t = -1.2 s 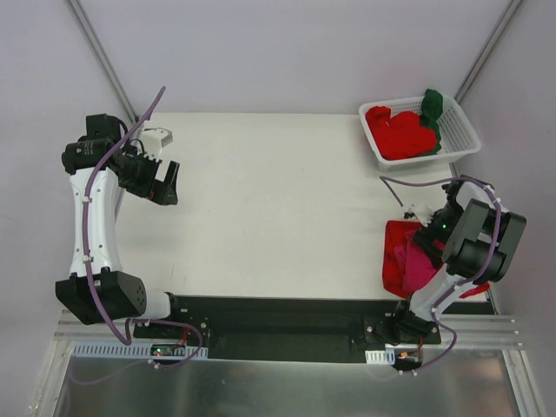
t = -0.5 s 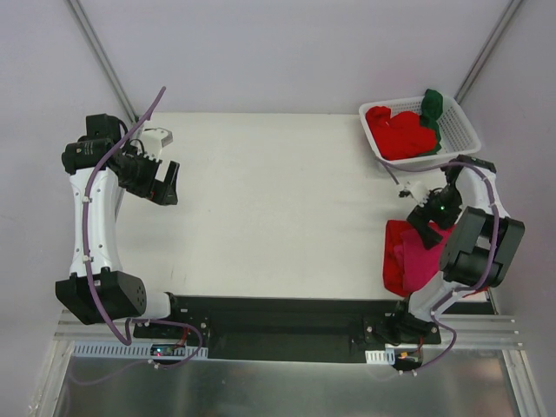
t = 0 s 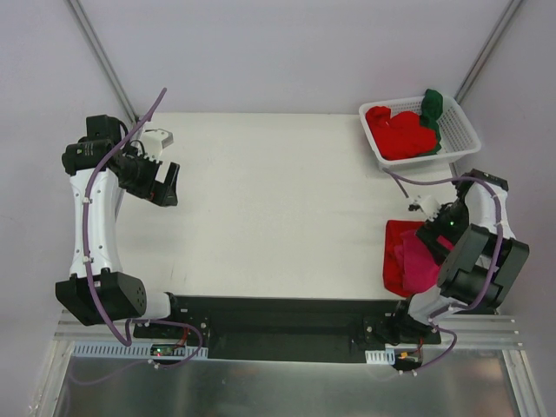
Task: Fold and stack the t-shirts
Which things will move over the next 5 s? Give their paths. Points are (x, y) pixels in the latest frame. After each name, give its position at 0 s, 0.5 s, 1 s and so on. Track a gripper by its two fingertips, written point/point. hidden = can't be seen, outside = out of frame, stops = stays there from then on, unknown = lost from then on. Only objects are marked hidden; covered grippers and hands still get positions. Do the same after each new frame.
robot's right gripper: (437, 263)/(452, 244) (447, 281)/(466, 262) (438, 298)/(457, 281) (440, 296)/(461, 283) (447, 272)/(470, 256) (433, 279)/(453, 266) (441, 251)/(460, 233) (434, 259)/(445, 238) (441, 257)/(444, 232) (442, 269)/(444, 245) (435, 271)/(439, 247)

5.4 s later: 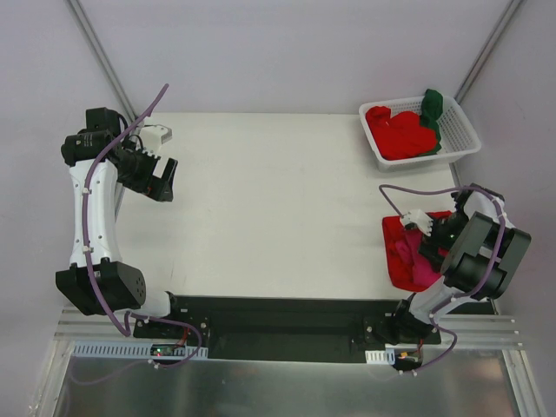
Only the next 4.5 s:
robot's left gripper: (144, 184)/(172, 197) (144, 184)/(172, 197) (144, 184)/(172, 197) (144, 184)/(172, 197) (145, 184)/(172, 197) (144, 184)/(172, 197) (134, 159)/(165, 172) (123, 146)/(158, 154) (157, 151)/(188, 160) (161, 151)/(192, 161)
robot's right gripper: (434, 270)/(438, 247) (434, 271)/(437, 247) (429, 268)/(438, 249) (428, 274)/(440, 254) (428, 279)/(441, 259) (439, 258)/(455, 238) (432, 151)/(464, 130) (363, 169)/(389, 148) (339, 175)/(361, 151) (336, 179)/(358, 155)

